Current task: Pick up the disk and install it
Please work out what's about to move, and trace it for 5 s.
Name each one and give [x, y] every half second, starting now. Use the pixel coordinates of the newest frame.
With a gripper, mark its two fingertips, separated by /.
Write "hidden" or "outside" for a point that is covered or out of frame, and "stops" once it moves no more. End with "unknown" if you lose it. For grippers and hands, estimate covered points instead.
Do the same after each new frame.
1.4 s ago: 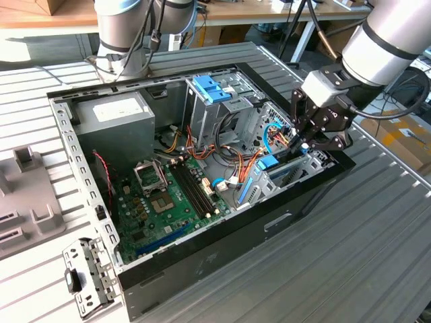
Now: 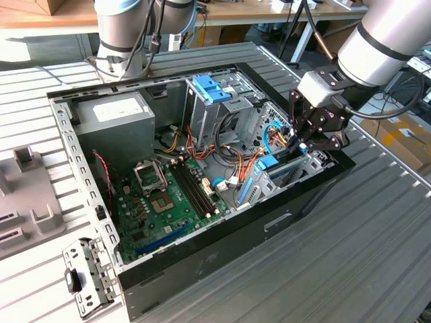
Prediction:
gripper: [293, 145]/[295, 148] [292, 147]/[294, 150] [292, 147]/[294, 150] [291, 146]/[295, 151] [290, 144]/[297, 152] [292, 140]/[299, 148] [295, 136]/[302, 145] [295, 134]/[302, 143] [295, 134]/[302, 143] [297, 136]/[301, 141] [299, 138]/[299, 138]

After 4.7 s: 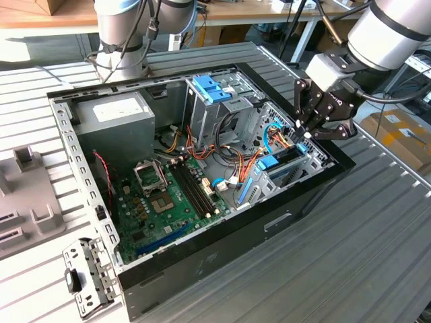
gripper: [299, 138]/[299, 138] [299, 138]/[299, 138] [298, 139]/[299, 139] [297, 141]/[298, 141] [296, 143]/[297, 144] [295, 145]/[296, 145] [295, 146]/[295, 146] [296, 145]/[296, 145] [298, 140]/[299, 140] [302, 137]/[302, 137] [308, 132]/[308, 132]

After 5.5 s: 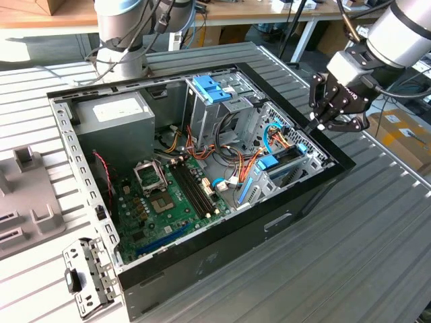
gripper: [313, 129]/[313, 129] [315, 125]/[315, 125] [315, 124]/[316, 124] [315, 124]/[316, 124] [315, 124]/[316, 124] [313, 122]/[318, 127] [309, 121]/[316, 130] [298, 123]/[305, 132] [288, 124]/[294, 133] [286, 127]/[292, 136] [285, 128]/[291, 137]

